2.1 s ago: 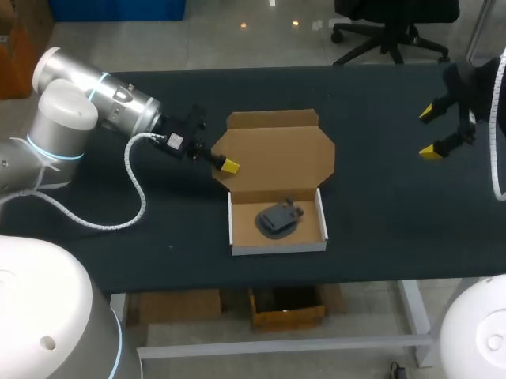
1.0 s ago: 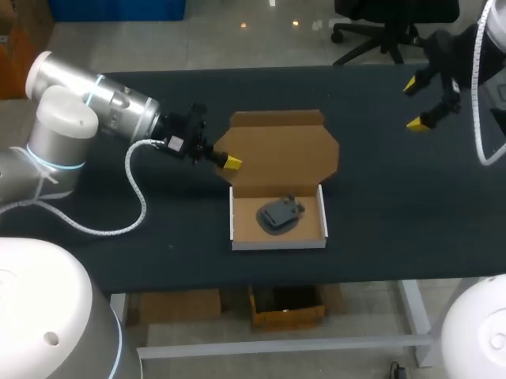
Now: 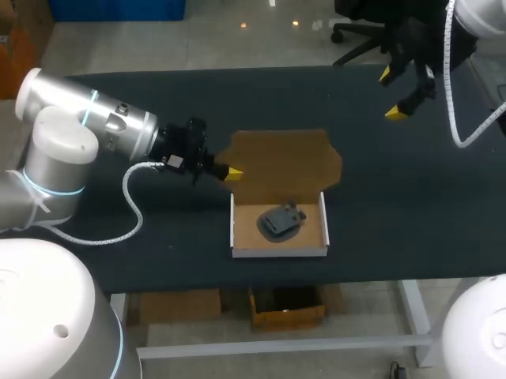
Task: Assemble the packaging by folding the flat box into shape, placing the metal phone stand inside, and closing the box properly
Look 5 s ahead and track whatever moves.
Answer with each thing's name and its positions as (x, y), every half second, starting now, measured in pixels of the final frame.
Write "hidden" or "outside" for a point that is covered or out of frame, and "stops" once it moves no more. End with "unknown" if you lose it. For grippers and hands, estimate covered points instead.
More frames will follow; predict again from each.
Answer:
robot's right gripper: (389, 95) (377, 92) (373, 89) (370, 89) (357, 86) (350, 83) (347, 84) (340, 88) (331, 88) (319, 89) (307, 89)

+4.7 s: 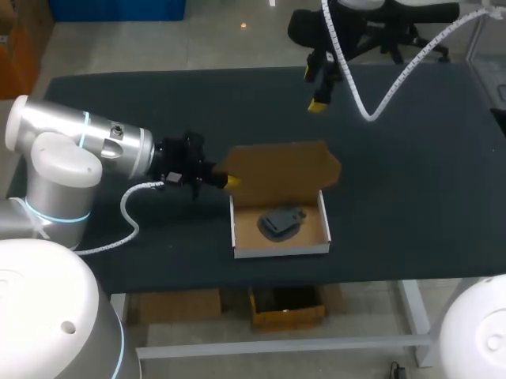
robot's right gripper: (313, 89) (307, 88) (310, 85) (288, 95) (278, 110) (273, 124) (274, 130) (277, 137) (278, 143) (276, 150) (277, 155)

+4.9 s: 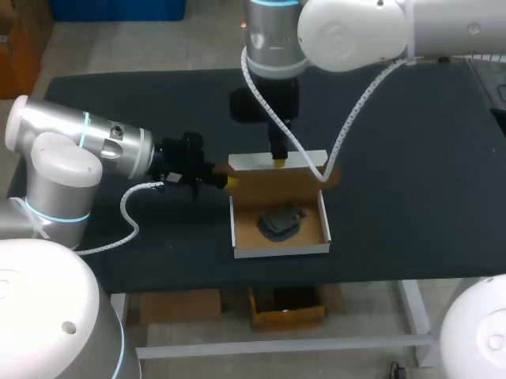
white cardboard box: (280, 203) (280, 202) (280, 202) (280, 202) (280, 201) (280, 202) (280, 202) (280, 205) (281, 213) (283, 222) (283, 226)
robot's left gripper: (234, 177) (234, 177) (234, 177) (234, 178) (234, 177) (234, 177) (234, 177) (235, 178) (236, 186) (238, 196) (237, 201)
robot's right gripper: (277, 154) (278, 156) (278, 155) (276, 156) (272, 145) (283, 122) (293, 109) (297, 114) (298, 119) (299, 131) (306, 135)

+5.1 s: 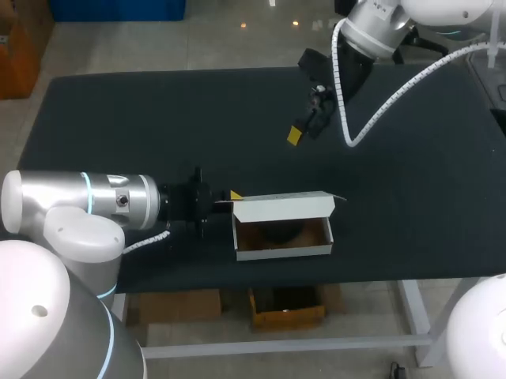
robot's left gripper: (237, 201) (237, 207) (238, 210) (237, 206) (237, 207) (237, 208) (237, 210) (237, 212) (237, 212) (235, 212) (224, 215)
robot's right gripper: (306, 135) (304, 141) (313, 147) (313, 147) (316, 165) (330, 184) (333, 195) (333, 204) (332, 210) stops

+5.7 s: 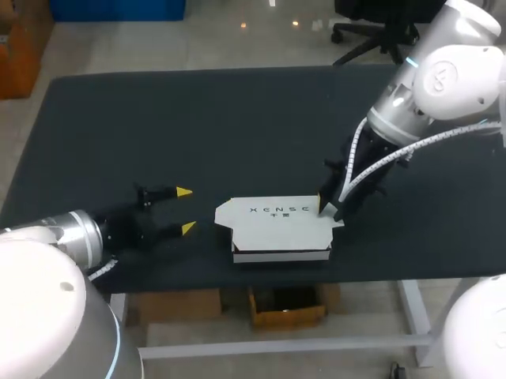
robot's left gripper: (187, 207) (176, 183) (183, 189) (200, 179) (203, 174) (213, 178) (220, 177) (222, 182) (229, 192) (235, 189) (227, 200)

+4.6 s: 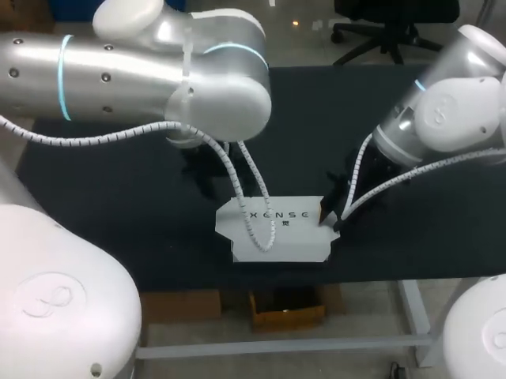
robot's left gripper: (233, 191) (230, 202) (230, 211) (231, 215) (230, 219) (229, 222) (232, 223) (229, 225) stops

